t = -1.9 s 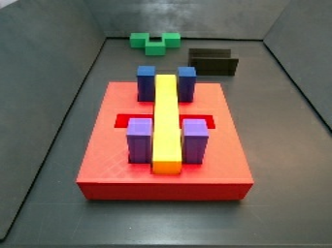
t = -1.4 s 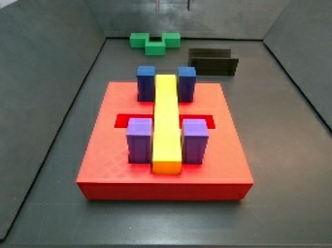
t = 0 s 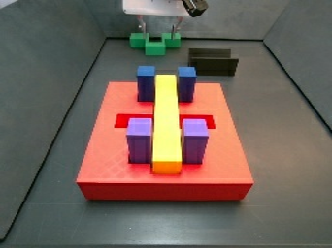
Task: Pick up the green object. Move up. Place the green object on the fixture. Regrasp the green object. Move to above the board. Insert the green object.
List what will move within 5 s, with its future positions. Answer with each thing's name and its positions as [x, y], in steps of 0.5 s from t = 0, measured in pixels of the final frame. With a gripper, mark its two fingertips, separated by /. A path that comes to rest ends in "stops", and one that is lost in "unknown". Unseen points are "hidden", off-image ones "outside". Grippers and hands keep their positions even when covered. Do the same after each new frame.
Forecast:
green arch-shaped block: [155, 43] [155, 43] [155, 43] [155, 43] [156, 43] [155, 42] [153, 41] [152, 35] [152, 24] [156, 19] [168, 12]
gripper: [172, 38]/[145, 37] [172, 43]/[146, 42] [172, 41]/[145, 40] [168, 48]/[142, 47] [164, 48]/[148, 47] [160, 46]/[148, 46] [160, 45]/[148, 45] [158, 44]/[146, 44] [158, 28]/[145, 28] [159, 27]/[146, 27] [176, 10]/[163, 9]

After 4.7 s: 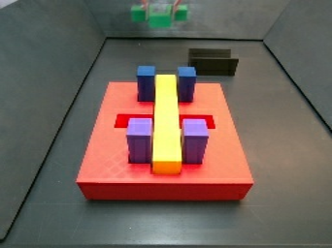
green arch-shaped block: [159, 16] [174, 10] [185, 12] [195, 17] [204, 28] [213, 38] [215, 45] [215, 49] [214, 52] stops
gripper: [166, 19]/[153, 18] [181, 10]/[168, 9] [193, 10]/[179, 9] [204, 12]/[189, 11] [213, 19]/[197, 17] [222, 32]/[207, 32] [228, 42]/[212, 41] [225, 47]/[210, 46] [237, 43]/[204, 41] [250, 15]/[213, 13] [254, 18]/[215, 9]

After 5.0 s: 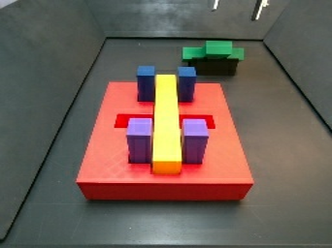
gripper: [254, 18]/[215, 9] [255, 27]/[218, 18] [261, 23]/[225, 21] [246, 19]/[212, 17] [240, 31]/[207, 32] [236, 36]/[202, 38] [235, 40]/[201, 39] [235, 46]/[202, 46] [230, 52]/[198, 50] [221, 51]/[207, 51] [221, 51]/[207, 50]

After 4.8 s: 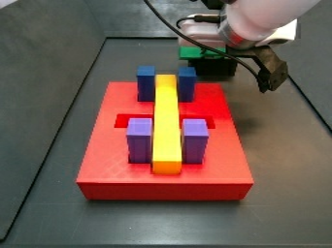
green arch-shaped block: [211, 51] [212, 50] [217, 29] [222, 0] hidden hidden hidden [162, 11] [167, 19] [172, 41] [167, 63]
gripper: [222, 51]/[207, 51] [223, 51]/[208, 50] [226, 40]/[211, 39] outside outside outside outside outside outside [189, 12]/[159, 8] [189, 55]/[160, 53]

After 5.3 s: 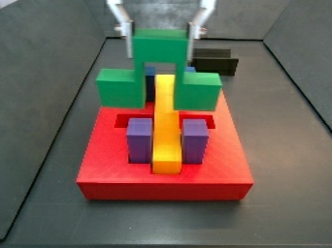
green arch-shaped block: [159, 75] [165, 71] [166, 71] [173, 71] [170, 79] [168, 79] [164, 83] [165, 87] [167, 92] [169, 94] [167, 96]
gripper: [174, 56]/[144, 55] [182, 54]/[155, 54] [181, 53]/[152, 53] [185, 52]/[157, 53] [183, 64]/[156, 65] [180, 65]/[153, 65] [178, 69]/[151, 69] [183, 77]/[156, 76] [182, 82]/[156, 81] stops

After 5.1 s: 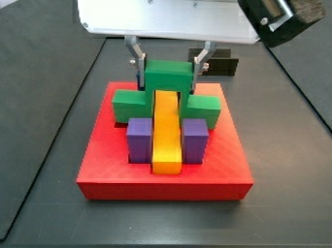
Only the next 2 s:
green arch-shaped block: [167, 97] [167, 96] [166, 95] [167, 108] [165, 119]
gripper: [180, 85]/[155, 83] [180, 84]/[155, 82] [179, 82]/[154, 80] [180, 92]/[156, 91] [176, 109]/[153, 108]

